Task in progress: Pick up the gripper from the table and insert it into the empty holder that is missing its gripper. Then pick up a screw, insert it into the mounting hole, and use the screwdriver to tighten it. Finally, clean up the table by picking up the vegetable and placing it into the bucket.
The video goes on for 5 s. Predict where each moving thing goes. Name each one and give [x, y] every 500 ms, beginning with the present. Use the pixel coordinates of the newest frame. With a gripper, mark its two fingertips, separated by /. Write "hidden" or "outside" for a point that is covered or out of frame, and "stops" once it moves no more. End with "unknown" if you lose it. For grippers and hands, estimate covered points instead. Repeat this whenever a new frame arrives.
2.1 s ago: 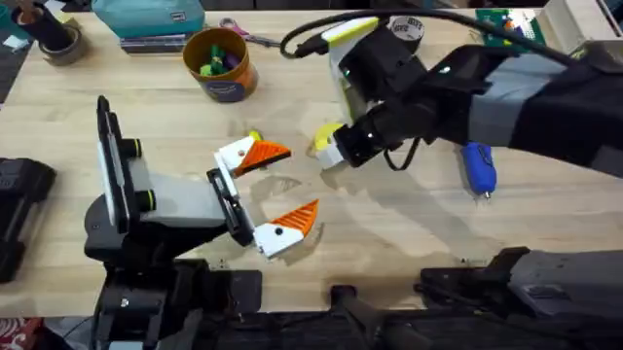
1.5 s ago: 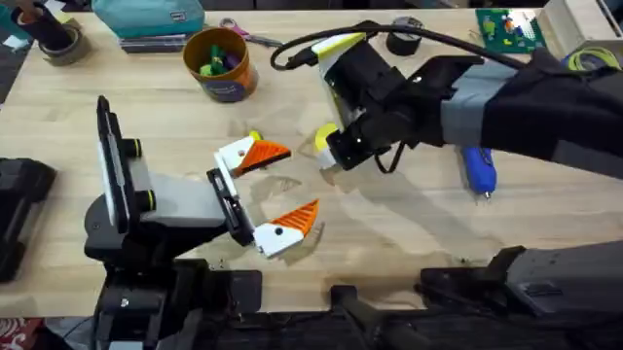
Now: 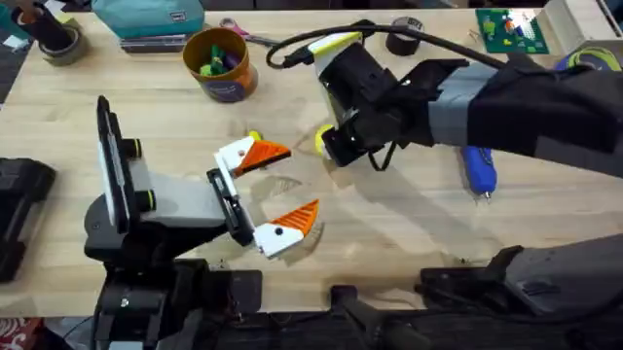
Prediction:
right gripper: [336, 151]/[340, 147] [337, 147]/[341, 143] [344, 70]/[348, 66] [340, 51]/[344, 47] [289, 83]/[293, 79] [247, 113]/[251, 109] [240, 128]/[244, 124] [238, 130]/[242, 126] [240, 137]/[244, 133] [241, 144]/[245, 140] [241, 146]/[245, 142]

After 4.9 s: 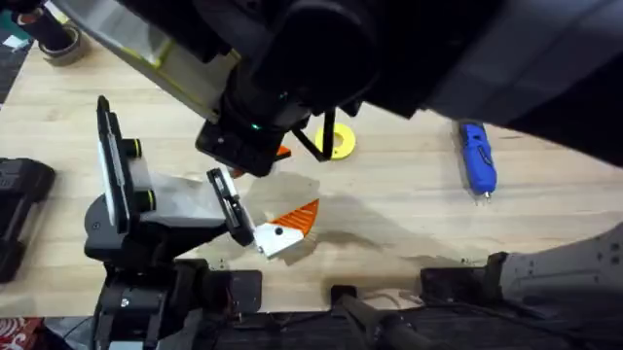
right gripper: [240, 145]/[244, 141] [242, 149]/[246, 146] [241, 149]/[244, 145] [241, 151]/[245, 147] [241, 153]/[245, 149] [241, 153]/[245, 149] [241, 154]/[245, 150] [240, 155]/[245, 150] [233, 162]/[255, 136] [227, 167]/[263, 122] [241, 145]/[281, 89]

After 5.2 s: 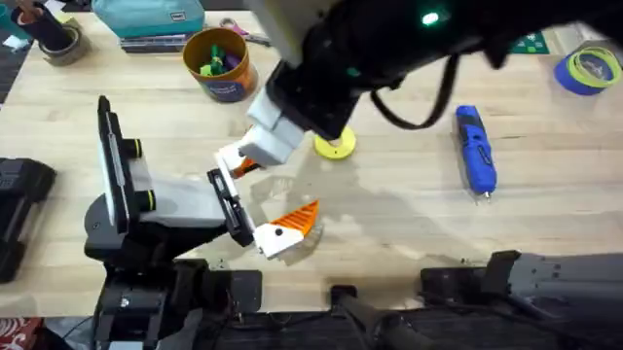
small black screw: hidden [241, 153] [241, 153] [241, 153] [244, 157] [250, 169] [252, 173] [253, 176] stops
left gripper: [290, 151]/[318, 200] [290, 151]/[318, 200] [290, 151]/[318, 200] [290, 151]/[318, 200] [293, 155]/[316, 195] [299, 166]/[309, 182] [301, 169]/[307, 178] [302, 170]/[305, 176] stops
right gripper: [249, 133]/[289, 75] [304, 144]/[342, 82] [349, 172]/[373, 119] [357, 186]/[370, 135] [357, 192]/[365, 135] [358, 192]/[364, 133] [390, 171]/[412, 127] [429, 144]/[472, 119] [469, 116]/[531, 111] [464, 121]/[531, 116] [447, 133]/[516, 124]

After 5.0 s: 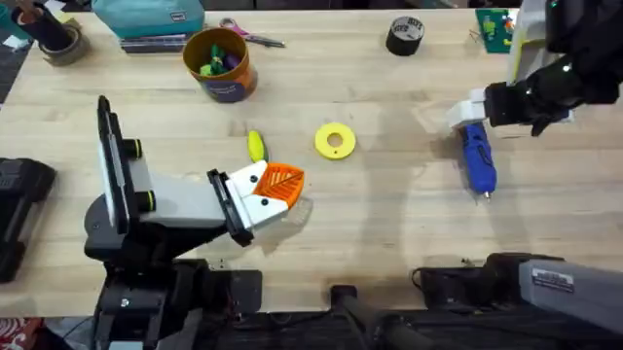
blue electric screwdriver: [476, 151] [476, 151] [476, 151] [476, 151] [478, 151] [493, 129] [480, 77] [443, 14] [377, 9] [304, 17] [243, 25]
right gripper: [447, 133]/[516, 124] [444, 138]/[510, 126] [442, 143]/[504, 128] [439, 148]/[497, 130] [456, 137]/[483, 132] [473, 113]/[500, 109] outside outside outside outside outside

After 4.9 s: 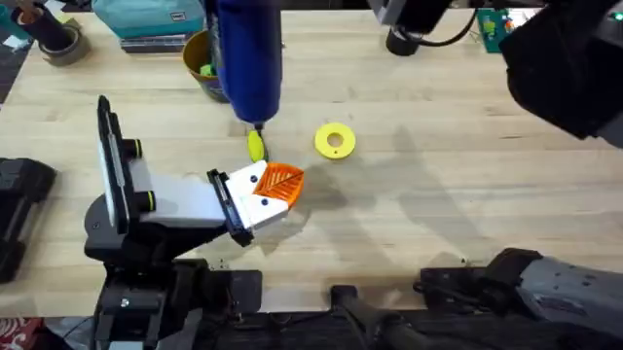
blue electric screwdriver: [245, 24] [232, 26] [227, 29] [212, 51] [207, 76] [214, 78] [211, 83] [210, 86] [210, 90] [212, 93] [214, 95]
right gripper: outside outside outside [153, 5]/[180, 0] [171, 70]/[198, 15] [187, 89]/[208, 25] [185, 97]/[205, 38] [185, 100]/[204, 43] [189, 107]/[205, 51] [192, 110]/[207, 55] [193, 112]/[207, 57]

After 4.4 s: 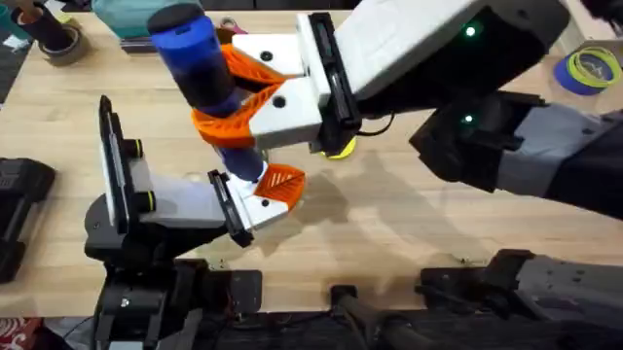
blue electric screwdriver: [212, 92] [214, 95] [215, 97] [215, 97] [215, 97] [215, 97] [215, 98] [211, 90] [231, 45] [357, 22] [408, 60]
right gripper: [192, 110]/[206, 54] [193, 112]/[207, 57] [194, 113]/[208, 59] [195, 114]/[208, 60] [195, 114]/[208, 60] [195, 113]/[208, 60] [195, 114]/[208, 61] [191, 104]/[207, 53] [197, 20]/[219, 10] [318, 2]/[340, 0] [380, 64]/[395, 38]

